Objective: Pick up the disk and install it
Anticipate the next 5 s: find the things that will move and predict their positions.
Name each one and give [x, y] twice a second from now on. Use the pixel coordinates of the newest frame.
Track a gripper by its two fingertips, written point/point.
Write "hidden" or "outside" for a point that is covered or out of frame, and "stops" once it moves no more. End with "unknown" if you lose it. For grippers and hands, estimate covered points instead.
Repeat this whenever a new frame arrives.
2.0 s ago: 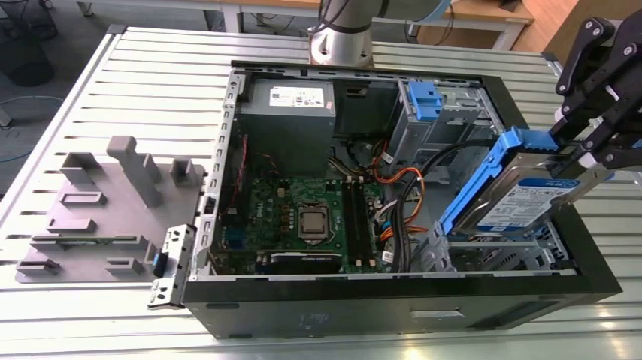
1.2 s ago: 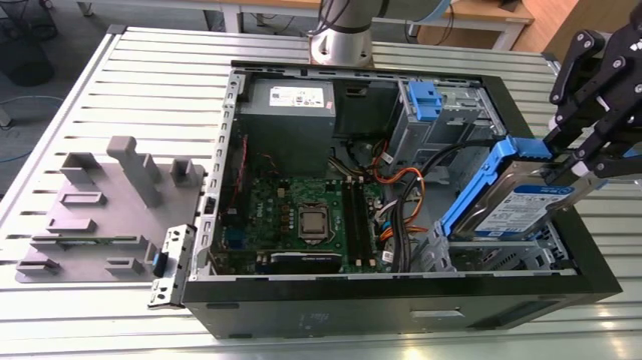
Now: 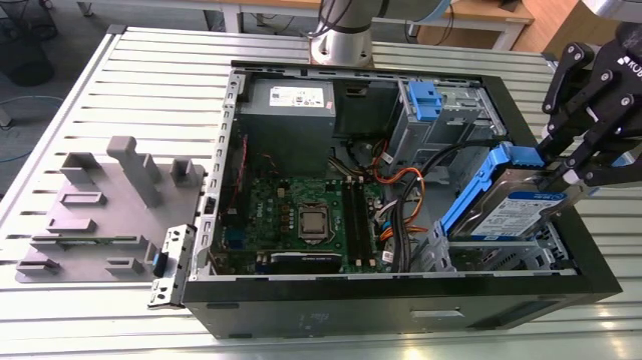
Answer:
hard disk in blue caddy: [512, 204] [508, 208] [505, 212] [501, 216] [498, 220] [496, 223] [493, 227] [490, 229] [486, 233] [483, 235] [481, 238]
gripper: [535, 163]/[545, 185] [532, 166]/[542, 188] [526, 172]/[536, 194] [521, 178]/[530, 199] [516, 183]/[525, 204] [512, 187]/[521, 208] [509, 191]/[517, 212] [505, 196]/[513, 216] [501, 199]/[509, 220] [499, 202]/[506, 222] [496, 205]/[503, 225]

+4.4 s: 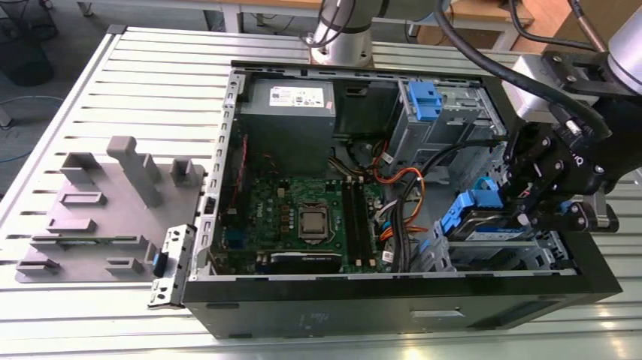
hard disk in blue caddy: [483, 235] [481, 237] [479, 240] [476, 242] [472, 247] [465, 254] stops

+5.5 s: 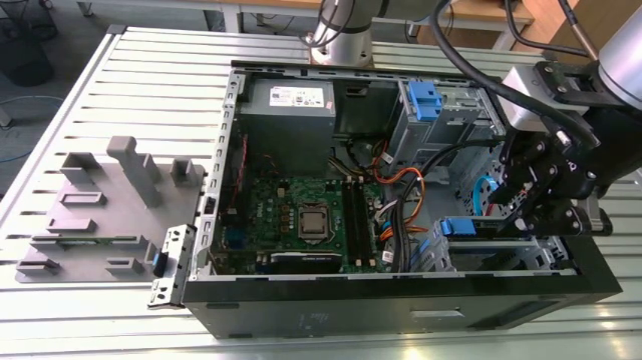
gripper: [496, 202]/[505, 228] [498, 200]/[507, 226] [499, 199]/[508, 225] [499, 198]/[509, 225] [501, 197]/[511, 223] [501, 196]/[511, 223] [503, 194]/[514, 221] [503, 193]/[513, 219] [501, 189]/[511, 215] [501, 186]/[510, 211] [500, 184]/[509, 209]

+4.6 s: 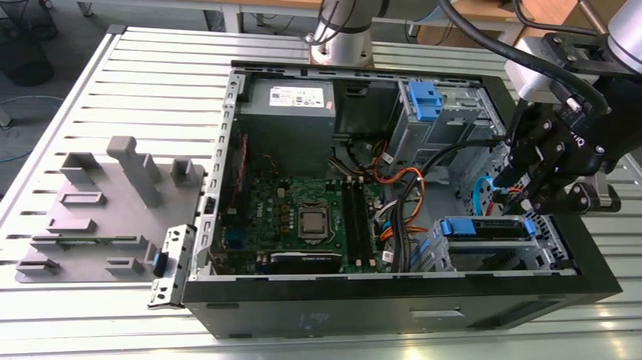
gripper: [501, 185]/[511, 210] [499, 185]/[509, 209] [496, 187]/[506, 212] [495, 189]/[504, 213] [495, 189]/[504, 213] [495, 189]/[504, 213] [496, 191]/[504, 212] [498, 198]/[501, 205] stops

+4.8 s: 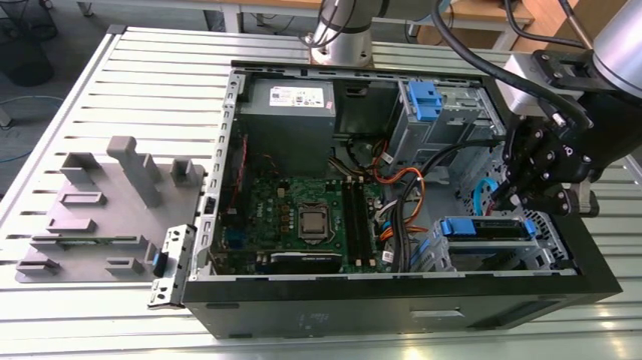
gripper: [499, 200]/[501, 205] [500, 203]/[502, 208] [500, 203]/[501, 208] [499, 204]/[501, 209] [498, 206]/[500, 210] [497, 207]/[499, 211] [496, 208]/[498, 213] stops

